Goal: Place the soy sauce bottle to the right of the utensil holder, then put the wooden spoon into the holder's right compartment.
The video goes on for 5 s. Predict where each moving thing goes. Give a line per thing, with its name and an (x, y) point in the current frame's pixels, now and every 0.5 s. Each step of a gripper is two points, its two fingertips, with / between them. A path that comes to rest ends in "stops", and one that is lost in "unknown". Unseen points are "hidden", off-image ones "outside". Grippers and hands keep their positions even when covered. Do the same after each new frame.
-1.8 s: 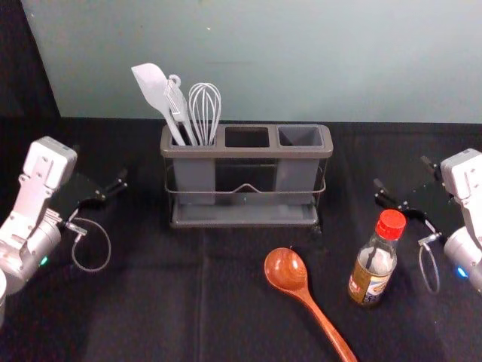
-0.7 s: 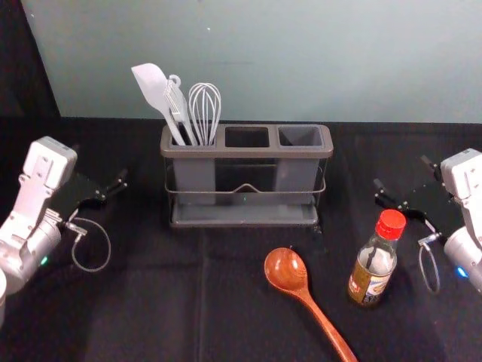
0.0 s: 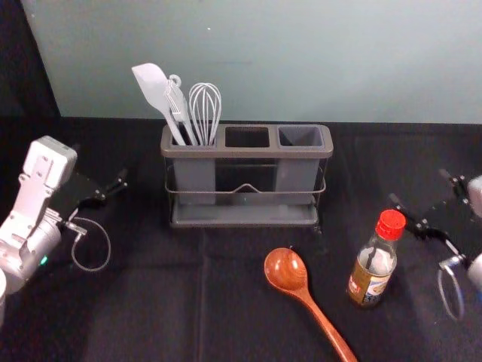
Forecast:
soy sauce bottle with red cap: (375, 262) (375, 262) (375, 262) (375, 262) (375, 262) (375, 262) (375, 260) (383, 223) (374, 199) (359, 177) (345, 168)
robot's right gripper: (391, 198)/(436, 174) (427, 205)/(480, 186) (415, 194)/(468, 172) (368, 212)/(414, 185) (355, 226)/(398, 201) (357, 226)/(391, 206) (367, 221)/(385, 210) (377, 184)/(394, 174) (372, 157)/(389, 149) (355, 137)/(371, 131) (344, 129)/(360, 123)

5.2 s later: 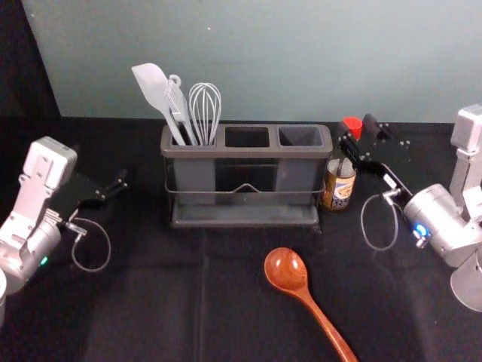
robot's right gripper: (341, 128)/(363, 121) (353, 117)/(396, 103) (332, 154)/(374, 132) (285, 228)/(322, 196) (269, 259)/(303, 225) (270, 257)/(305, 223) (268, 266)/(303, 231) (274, 280)/(314, 249) (273, 287)/(312, 257) (266, 281)/(304, 253) (262, 281)/(300, 254)

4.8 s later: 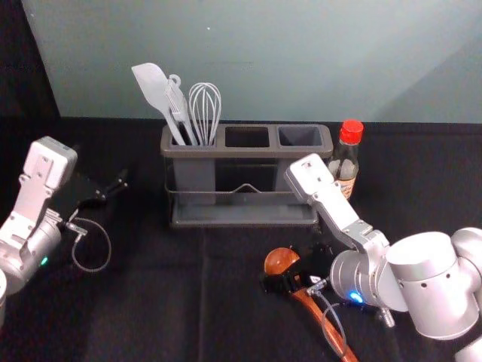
wooden spoon: (307, 299) (307, 299) (309, 298) (314, 268) (325, 220) (331, 207) (330, 207) (328, 174) (324, 118) (319, 71) (304, 56)
robot's right gripper: (263, 281)/(301, 254) (261, 282)/(299, 255) (267, 283)/(298, 259) (269, 244)/(303, 217) (282, 196)/(325, 166) (296, 182)/(344, 152) (296, 182)/(343, 152) (298, 171)/(346, 140) (299, 88)/(348, 60) (286, 43)/(335, 13) (270, 30)/(317, 2)

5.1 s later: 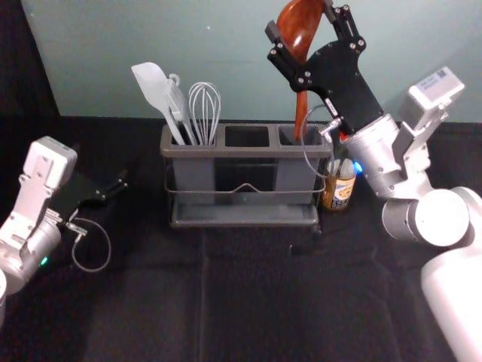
wooden spoon: (301, 54) (301, 53) (301, 52) (301, 52) (301, 52) (301, 53) (300, 55) (295, 66) (294, 90) (292, 115) (291, 129)
robot's right gripper: (269, 28)/(316, 1) (269, 28)/outside (270, 28)/outside (270, 28)/outside (270, 28)/outside (270, 28)/outside (270, 30)/(315, 3) (264, 39)/(308, 14) (265, 63)/(307, 39) (264, 88)/(304, 65) (260, 93)/(306, 67)

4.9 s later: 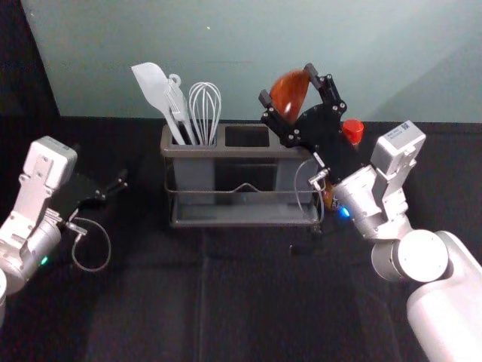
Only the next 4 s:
wooden spoon: (292, 126) (288, 140) stops
robot's right gripper: (262, 94)/(304, 70) (267, 69)/(318, 40) (318, 47)/(376, 19) (390, 54)/(455, 34) (390, 112)/(443, 99) (383, 154)/(430, 142) (380, 163)/(426, 151) stops

